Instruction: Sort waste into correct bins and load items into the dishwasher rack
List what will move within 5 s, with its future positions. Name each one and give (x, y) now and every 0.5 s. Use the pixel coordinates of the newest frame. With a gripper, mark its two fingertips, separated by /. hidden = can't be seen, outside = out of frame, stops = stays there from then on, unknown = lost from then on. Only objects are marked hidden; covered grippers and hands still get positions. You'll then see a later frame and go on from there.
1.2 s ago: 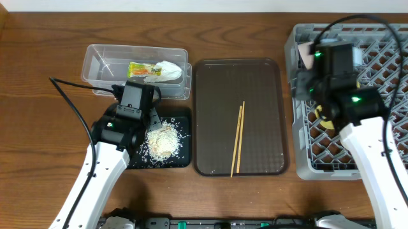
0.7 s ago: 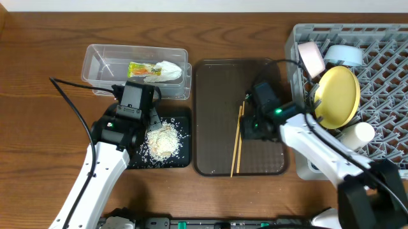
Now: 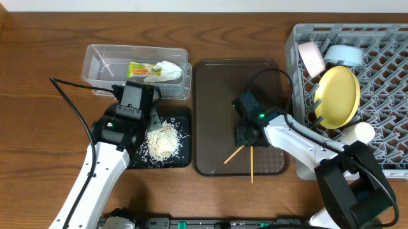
wooden chopstick: (252, 147) (249, 147) (260, 135) (279, 130) (298, 126) (309, 123) stops
wooden chopstick: (251, 139) (247, 137) (247, 137) (247, 137) (247, 137) (247, 137) (247, 137) (254, 131) (304, 99) (312, 110) (310, 120)
robot's left gripper: (134, 119)/(150, 114) (134, 119)/(150, 114) (134, 120)/(150, 114) (134, 120)/(150, 114) (134, 120)/(150, 114) (134, 119)/(150, 114) (134, 120)/(150, 114) (134, 120)/(150, 114) (134, 120)/(150, 114) (131, 120)/(152, 113) (131, 107)/(157, 102)
robot's right gripper: (239, 139)/(254, 139) (248, 141)/(248, 141) (259, 125)/(259, 125) (318, 95)/(318, 95) (312, 95)/(325, 94) (267, 96)/(280, 94) (241, 135)/(252, 133) (250, 136)/(250, 136) (307, 85)/(307, 85) (315, 97)/(322, 97) (301, 82)/(312, 82)

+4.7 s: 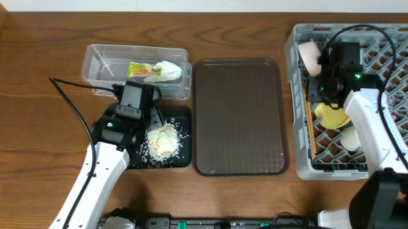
robot's left gripper: (131, 119)/(153, 112) (130, 114)/(156, 110) (121, 134)/(152, 130) (117, 137)/(150, 133) (117, 137)/(151, 133) (117, 137)/(151, 133) (117, 137)/(151, 133) (117, 137)/(151, 133) (115, 139)/(149, 134) (113, 134)/(142, 129) (115, 131)/(146, 130)
robot's right gripper: (312, 91)/(320, 92) (298, 94)/(312, 95) (297, 117)/(328, 119) (306, 140)/(343, 142) (308, 145)/(345, 147) (306, 129)/(345, 126) (295, 132)/(330, 128) stops

